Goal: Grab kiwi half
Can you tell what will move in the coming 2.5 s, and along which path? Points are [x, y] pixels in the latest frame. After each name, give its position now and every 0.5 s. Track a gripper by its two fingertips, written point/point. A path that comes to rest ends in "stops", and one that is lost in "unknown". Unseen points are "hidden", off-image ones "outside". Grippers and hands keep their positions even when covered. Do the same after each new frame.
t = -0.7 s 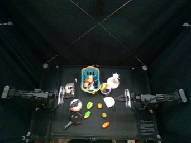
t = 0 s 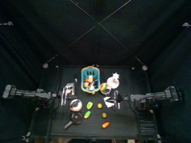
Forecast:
robot's left gripper: [76, 98]/[76, 98] [78, 100]/[78, 100] stops
robot's right gripper: [107, 101]/[107, 101] [105, 103]/[105, 103] [101, 108]/[101, 102] [99, 110]/[99, 103] [99, 110]/[98, 104] [99, 111]/[98, 105]

